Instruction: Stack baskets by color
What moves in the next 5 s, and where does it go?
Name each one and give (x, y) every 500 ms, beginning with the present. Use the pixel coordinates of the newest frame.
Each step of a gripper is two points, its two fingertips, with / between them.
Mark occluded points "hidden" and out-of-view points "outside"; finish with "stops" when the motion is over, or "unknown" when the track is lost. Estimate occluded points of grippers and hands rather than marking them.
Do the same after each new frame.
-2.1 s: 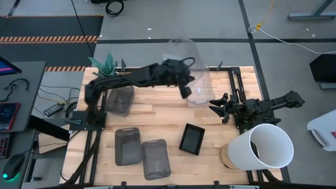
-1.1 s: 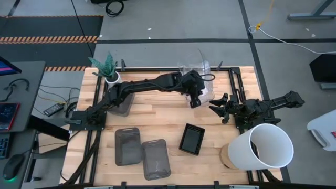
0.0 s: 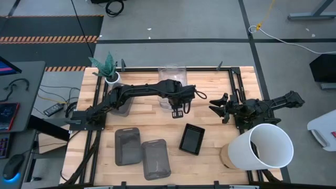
smoky gray basket: (156, 160) (156, 160) (156, 160) (156, 160) (156, 160) (156, 159) (156, 158) (156, 157) (153, 155) (141, 151) (130, 148)
robot's left gripper: (178, 106)/(178, 106) (177, 99)/(177, 106) (167, 115)/(167, 121) (167, 127)/(166, 132) (159, 129)/(159, 133) (157, 135)/(158, 141) (154, 138)/(156, 145) (153, 142)/(154, 146) (153, 135)/(153, 135) (138, 124)/(138, 125) (128, 126)/(128, 126)

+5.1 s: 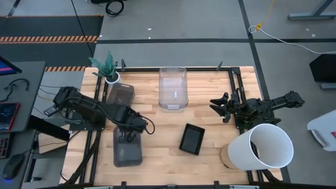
smoky gray basket: (120, 100) (120, 100) (120, 100) (120, 100) (120, 100) (117, 100) (115, 99) (120, 101) (127, 109) (126, 121) (124, 133)
robot's left gripper: (128, 128)/(128, 128) (127, 130)/(127, 131) (126, 125)/(127, 132) (117, 115)/(117, 119) (114, 112)/(115, 117) (116, 112)/(117, 116) (117, 115)/(117, 115) (129, 114)/(129, 114) (133, 123)/(133, 123) (127, 146)/(127, 146) (128, 158)/(128, 158)

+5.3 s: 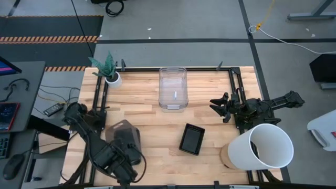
smoky gray basket: (123, 140) (128, 142) (127, 143) (121, 142) (119, 142) (121, 143) (123, 147) (122, 148) stops
robot's left gripper: (128, 162)/(128, 162) (130, 164)/(130, 164) (128, 165)/(128, 165) (122, 163)/(122, 163) (124, 162)/(124, 162) (125, 164)/(125, 164) (123, 168)/(123, 168) (122, 168)/(122, 168) (124, 167)/(124, 167) (126, 167)/(126, 167) (126, 165)/(126, 166)

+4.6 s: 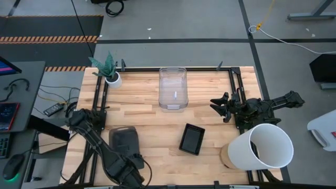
robot's left gripper: (127, 168)/(127, 168) (126, 163)/(126, 167) (133, 147)/(135, 155) (143, 125)/(144, 128) (151, 115)/(151, 116) (145, 109)/(145, 109) (137, 107)/(137, 107) (134, 115)/(134, 115) (129, 122)/(129, 123) stops

